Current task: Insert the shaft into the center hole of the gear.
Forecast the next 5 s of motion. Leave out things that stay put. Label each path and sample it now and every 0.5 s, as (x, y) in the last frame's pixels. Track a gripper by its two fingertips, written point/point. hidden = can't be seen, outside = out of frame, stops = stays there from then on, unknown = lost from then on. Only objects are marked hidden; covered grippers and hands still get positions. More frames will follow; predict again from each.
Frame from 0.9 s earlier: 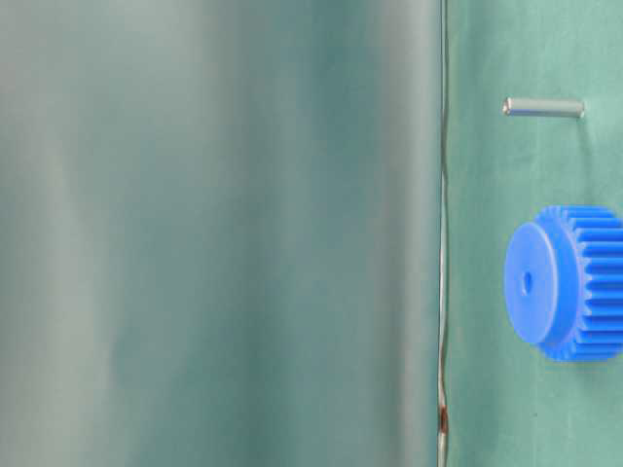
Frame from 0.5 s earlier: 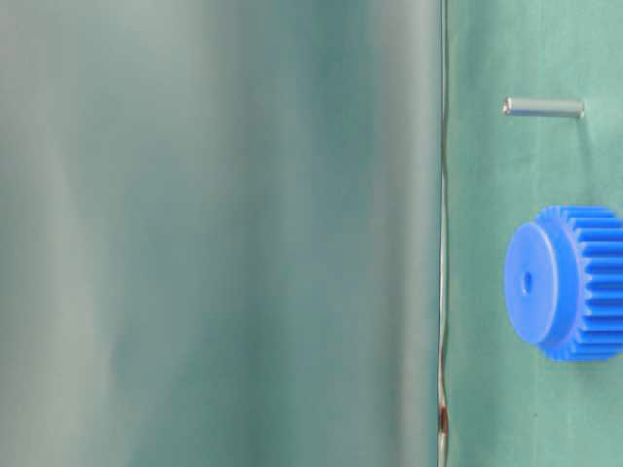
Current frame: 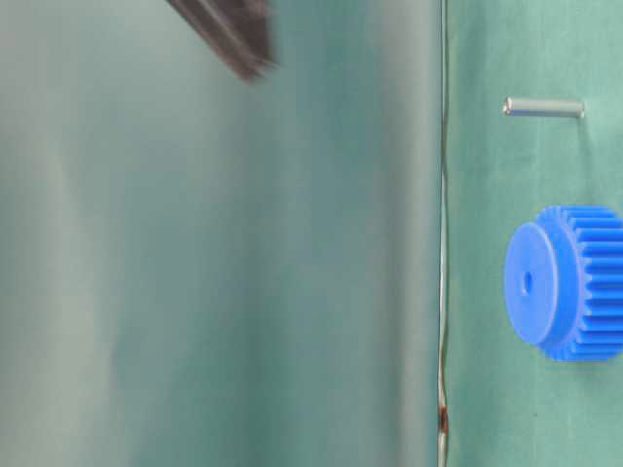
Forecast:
metal shaft: (543, 107) (543, 107) (543, 107) (543, 108) (529, 131) (495, 182) (461, 233) (451, 266) (470, 279) (495, 284) (459, 287)
black robot gripper: (253, 81)/(270, 70) (420, 105)/(404, 100) (517, 115)/(491, 115) (516, 109)/(506, 111) (499, 131)/(491, 132) (463, 181)/(455, 182) (427, 232)/(420, 232) (417, 264)/(410, 265) (437, 280)/(430, 281) (463, 287)/(456, 287) (428, 286)/(420, 288)

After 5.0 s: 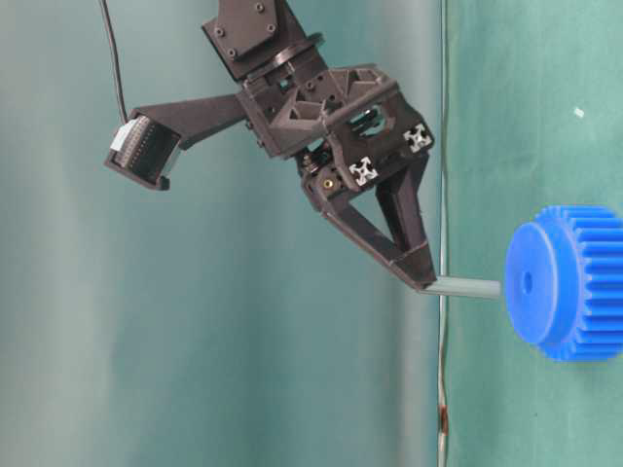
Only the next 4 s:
metal shaft: (458, 287) (492, 290) (484, 283) (480, 280) (488, 282) (548, 278) (549, 285) stops
black robot gripper: (427, 286)/(420, 288) (460, 299)/(453, 300) (453, 288)/(446, 289) (450, 283)/(443, 284) (456, 285)/(448, 286) (524, 278)/(516, 279) (524, 287)/(517, 288) (517, 290)/(492, 282) (478, 299)/(440, 283)

